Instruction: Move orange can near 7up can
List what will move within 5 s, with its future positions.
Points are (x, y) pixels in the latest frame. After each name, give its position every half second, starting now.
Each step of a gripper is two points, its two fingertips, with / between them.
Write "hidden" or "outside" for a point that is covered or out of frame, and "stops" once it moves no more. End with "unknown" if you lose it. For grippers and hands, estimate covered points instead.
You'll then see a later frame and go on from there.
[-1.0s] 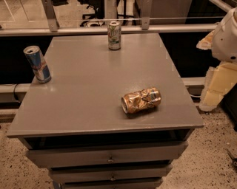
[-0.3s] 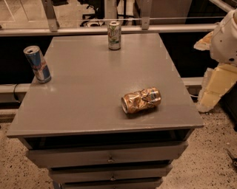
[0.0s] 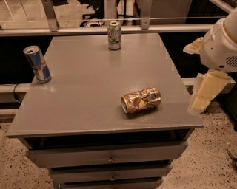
crumpled orange can: (141, 100) (141, 100) (141, 100) (141, 100) (141, 100) (142, 93) (149, 84) (158, 69) (155, 67) (146, 57) (137, 51)
robot gripper: (184, 50)/(193, 112) (163, 55)/(176, 114) (152, 61)/(166, 116) (145, 69)/(158, 117) (138, 77)/(151, 118) (143, 84)/(149, 102) (149, 75)/(154, 93) (159, 61)/(164, 78) (155, 59)/(160, 77) (146, 50)/(150, 66) (137, 44)/(142, 59)

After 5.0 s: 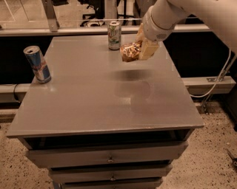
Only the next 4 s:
crumpled orange can: (137, 51) (132, 47) (130, 42) (127, 42) (126, 44) (125, 41) (125, 42) (126, 45) (126, 45)
robot gripper: (137, 44)/(142, 59) (132, 39)/(137, 55) (129, 36)/(134, 50) (126, 36)/(131, 50) (124, 37)/(129, 51) (124, 35)/(129, 49) (123, 25)/(131, 52) (127, 15)/(136, 57) (141, 10)/(146, 52)

